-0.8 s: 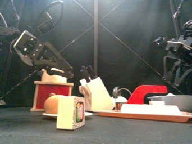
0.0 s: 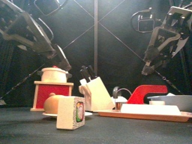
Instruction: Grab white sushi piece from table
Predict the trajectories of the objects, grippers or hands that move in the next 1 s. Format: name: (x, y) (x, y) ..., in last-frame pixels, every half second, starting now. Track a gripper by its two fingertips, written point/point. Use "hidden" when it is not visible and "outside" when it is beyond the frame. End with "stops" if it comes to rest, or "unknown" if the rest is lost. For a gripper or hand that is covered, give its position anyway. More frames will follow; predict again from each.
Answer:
left gripper: (52, 57)/(69, 70) (48, 83)/(74, 96) (56, 103)/(80, 107)
right gripper: (146, 63)/(144, 75) (146, 66)/(144, 77) (147, 69)/(145, 79)

